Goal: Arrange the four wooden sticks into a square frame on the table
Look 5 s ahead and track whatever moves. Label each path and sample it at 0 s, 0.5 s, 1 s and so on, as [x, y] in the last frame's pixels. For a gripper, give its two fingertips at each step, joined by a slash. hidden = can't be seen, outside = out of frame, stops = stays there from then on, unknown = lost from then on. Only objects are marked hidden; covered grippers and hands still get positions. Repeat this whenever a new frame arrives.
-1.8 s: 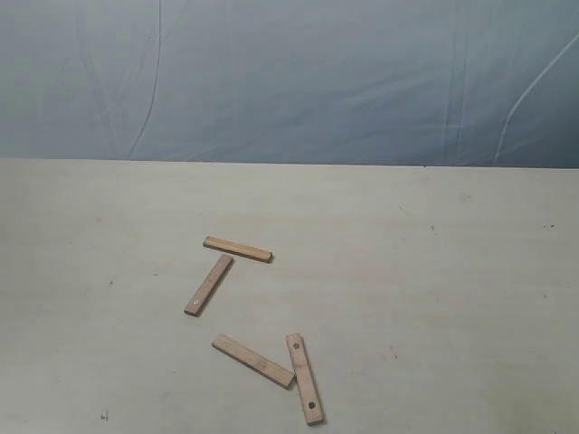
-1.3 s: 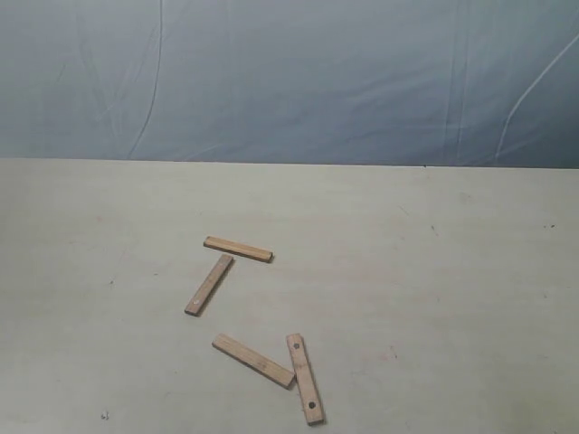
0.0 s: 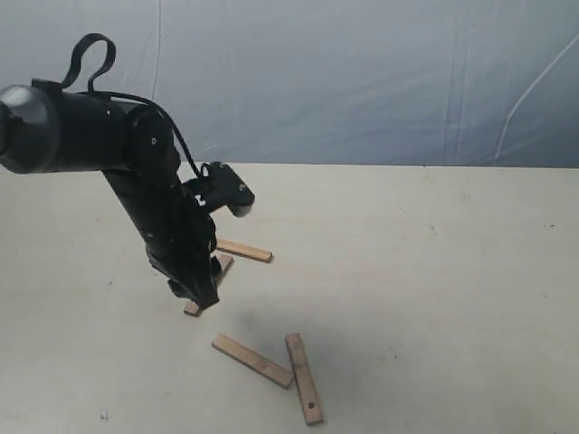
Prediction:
plain wooden stick: [253, 361] [253, 361] [253, 360] [246, 349] [222, 322] [231, 317] [225, 319] [226, 313] stops
wooden stick with magnets: [209, 285] [209, 285] [209, 285] [209, 285] hidden hidden hidden [202, 294] stops
robot's left gripper: [197, 274]/[213, 305] [264, 339]/[243, 390] [270, 366]/[261, 387] [265, 337]/[255, 355] [237, 328]/[227, 344] [247, 312]/[238, 327] [242, 321]/[235, 337] [244, 305]/[240, 333] [120, 187]/[120, 187] outside outside

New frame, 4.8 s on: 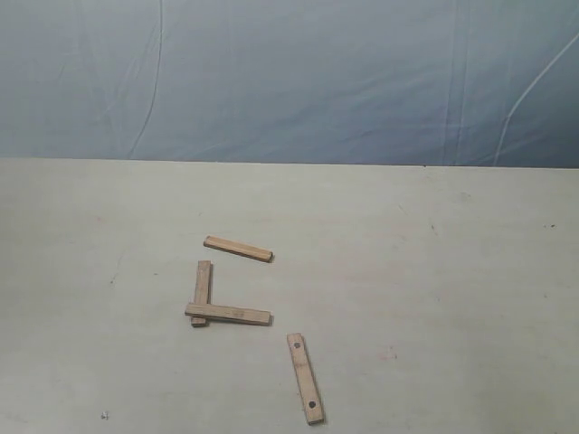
wooden stick with magnets: [202, 294] [202, 294] [202, 294] [202, 294] [202, 294] [202, 294] [202, 294] [202, 294] [204, 297] [209, 303] [210, 293]
orange-toned wooden stick: [238, 250] [238, 250] [238, 250] [238, 250] [238, 250] [239, 249] [239, 247] [227, 247] [226, 262] [236, 276] [242, 272]
robot's right gripper: outside outside [404, 90]/[404, 90] [318, 172]/[320, 171] [236, 248]/[257, 226] [227, 261]/[250, 240] [243, 254]/[251, 245] [232, 248]/[236, 236] [226, 269]/[231, 258] [228, 272]/[234, 262] [240, 290]/[246, 279]

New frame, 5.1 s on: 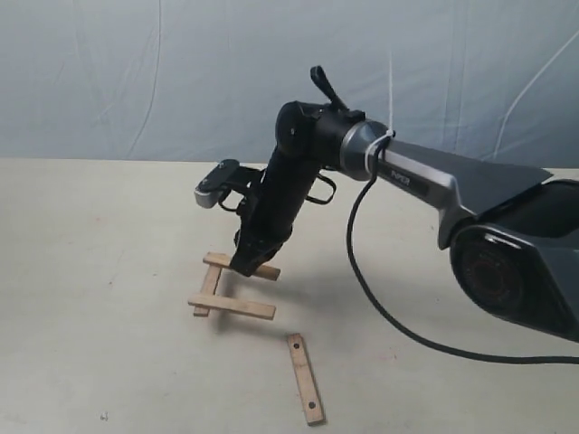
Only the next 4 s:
plain wooden stick: [232, 307] [263, 363] [262, 382] [228, 284] [239, 285] [249, 286] stops
wooden stick with magnets: [210, 286] [226, 341] [230, 354] [226, 251] [247, 255] [268, 260] [277, 262] stops
orange-toned wooden stick: [242, 266] [254, 310] [258, 325] [265, 247] [281, 258] [297, 269] [304, 273] stops
wooden stick with dark dots: [305, 379] [304, 379] [291, 363] [261, 289] [269, 295] [276, 301] stops
robot's right gripper: [241, 275]/[248, 264] [264, 328]/[266, 313] [259, 359]/[260, 342] [270, 248]/[285, 243] [294, 281]/[310, 281] [396, 247]/[396, 247] outside outside outside

